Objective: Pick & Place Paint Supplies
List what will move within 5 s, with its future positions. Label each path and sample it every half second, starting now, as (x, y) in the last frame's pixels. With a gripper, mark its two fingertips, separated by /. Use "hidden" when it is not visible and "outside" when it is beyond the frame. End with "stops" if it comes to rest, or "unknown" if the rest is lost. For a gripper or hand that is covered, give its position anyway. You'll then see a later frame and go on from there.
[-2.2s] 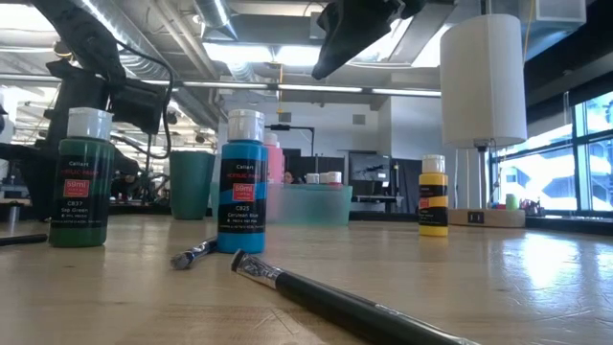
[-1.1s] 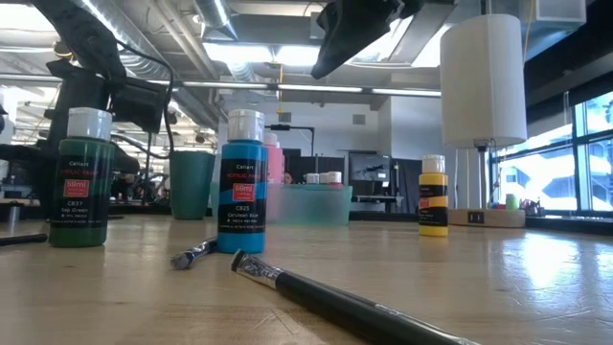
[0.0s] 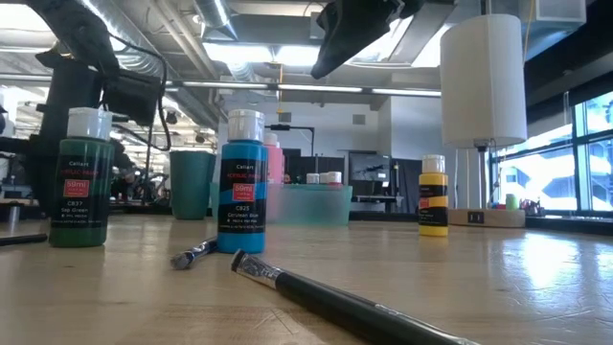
thin black paintbrush: (77, 213) (80, 191) (97, 137) (113, 101) (144, 66) (173, 57) (168, 75) (169, 87) (175, 95) (180, 103) (182, 111)
robot's left gripper: (48, 214)/(49, 214) (54, 184)/(54, 184) (89, 138)/(89, 138) (104, 104)/(104, 104) (142, 68)/(142, 68) (163, 44)/(163, 44) (156, 65)/(156, 65) (153, 67)/(153, 67) (162, 71)/(162, 71) (175, 83)/(175, 83) (176, 94)/(176, 94)
robot's right gripper: (321, 73)/(316, 76) (321, 73)/(316, 76) (321, 73)/(316, 76) (322, 74)/(317, 77) (313, 78)/(310, 80) (314, 83)/(312, 86) (313, 104)/(311, 106) (309, 100)/(308, 103) (301, 97)/(300, 99) stops

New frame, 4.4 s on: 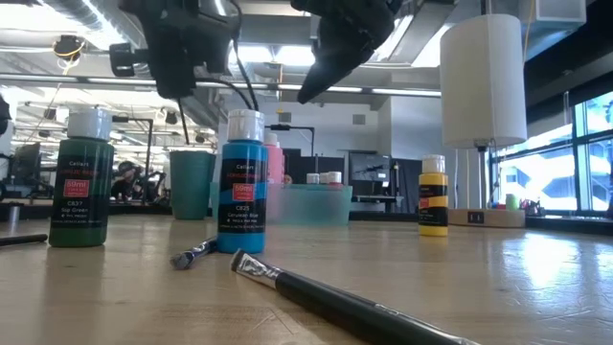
thin black paintbrush: (179, 101) (182, 109) (184, 117) (195, 132) hidden hidden hidden hidden hidden hidden hidden
robot's left gripper: (173, 81)/(173, 81) (175, 93)/(175, 93) (178, 97)/(178, 97) (189, 106)/(189, 106) (194, 107)/(190, 107) (197, 77)/(190, 80) (209, 6)/(205, 15) outside outside outside (146, 36)/(118, 15)
robot's right gripper: (302, 98)/(301, 101) (304, 99)/(302, 102) (307, 102)/(305, 104) (309, 103)/(307, 105) (315, 106)/(313, 109) (317, 106)/(315, 109) (315, 100)/(312, 103) (315, 97)/(315, 96) stops

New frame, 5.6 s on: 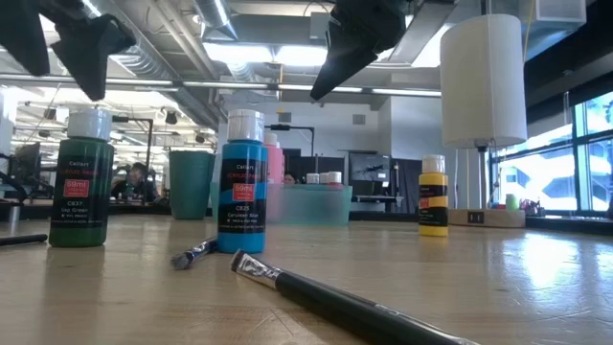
green paint bottle: (83, 180) (83, 180) (83, 180) (83, 180) (83, 180) (83, 180) (83, 180) (83, 180) (83, 180) (83, 177) (88, 163)
robot's left gripper: (103, 97)/(54, 74) (97, 133)/(45, 118) (101, 141)/(51, 128) (109, 157)/(61, 146) (111, 172)/(63, 162) (114, 177)/(67, 164) (115, 183)/(68, 168) (116, 186)/(69, 170) (111, 184)/(74, 171) (105, 183)/(78, 173) (105, 173)/(79, 163)

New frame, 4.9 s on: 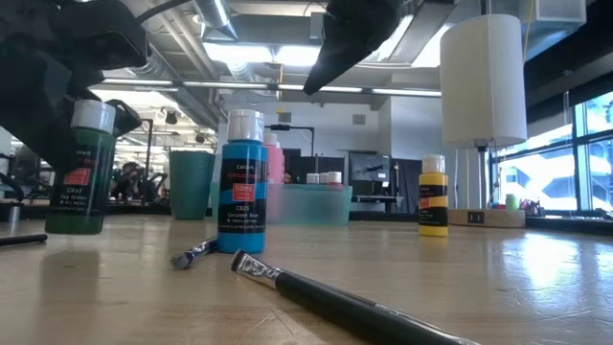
green paint bottle: (83, 170) (105, 138) (142, 113) (169, 106) (195, 94) (229, 71) (247, 63) (256, 65) (263, 67) (266, 65) (268, 62)
robot's left gripper: (105, 175)/(80, 165) (121, 147)/(97, 140) (163, 107)/(146, 105) (182, 113)/(170, 112) (199, 104)/(190, 106) (239, 69)/(233, 69) (260, 58)/(257, 53) (268, 67)/(263, 63) (271, 64)/(266, 60) (274, 59)/(269, 55) (276, 57)/(272, 53)
robot's right gripper: (308, 91)/(308, 91) (297, 72)/(295, 79) (278, 54)/(278, 62) (270, 52)/(274, 61) (254, 33)/(264, 47) (243, 4)/(246, 24) (240, 1)/(244, 21) (240, 11)/(242, 30) (238, 16)/(241, 30) (239, 17)/(241, 29) (242, 24)/(244, 35)

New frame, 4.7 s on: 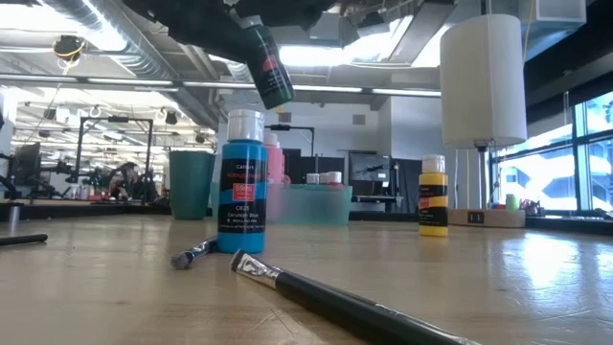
green paint bottle: (266, 63) (269, 61) (267, 66) (270, 74) (292, 83) (332, 90) (366, 93) (366, 66) hidden hidden (420, 8)
robot's left gripper: (275, 58)/(270, 54) (277, 55)/(272, 52) (275, 59)/(270, 55) (275, 61)/(270, 59) (271, 62)/(267, 63) (251, 67)/(247, 78) (234, 93)/(223, 102) (223, 103)/(210, 114) (214, 112)/(199, 121) (213, 114)/(197, 122) (210, 116)/(193, 124)
robot's right gripper: (239, 17)/(241, 29) (241, 31)/(242, 39) (240, 40)/(241, 45) (241, 43)/(243, 48) (264, 77)/(265, 78) (315, 90)/(318, 86) (338, 84)/(343, 77) (343, 46)/(348, 39) outside outside (392, 3)/(399, 6)

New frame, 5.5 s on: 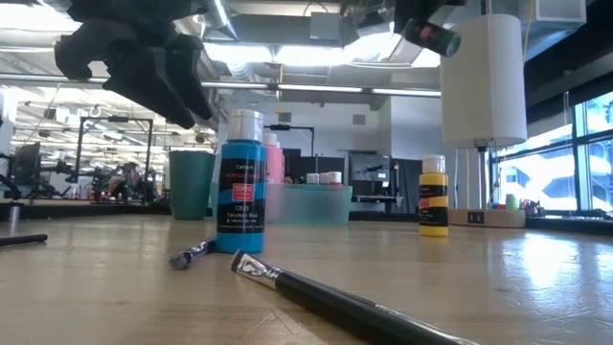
green paint bottle: (425, 34) (425, 52) (408, 72) (343, 101) (331, 116) (341, 136) (339, 165) (334, 177) (335, 187) (335, 194) (334, 196)
robot's left gripper: (210, 116)/(194, 124) (207, 118)/(192, 124) (208, 117)/(192, 124) (207, 118)/(190, 125) (201, 131)/(183, 138) (215, 124)/(199, 131) (223, 124)/(208, 128) stops
robot's right gripper: (398, 35)/(406, 39) (421, 12)/(430, 21) (385, 72)/(393, 74) (309, 59)/(315, 62) (324, 88)/(329, 92) (333, 117)/(338, 121) (335, 142)/(340, 145) (322, 154)/(328, 157) (328, 165)/(335, 167) (329, 174)/(337, 175) (328, 175)/(338, 175)

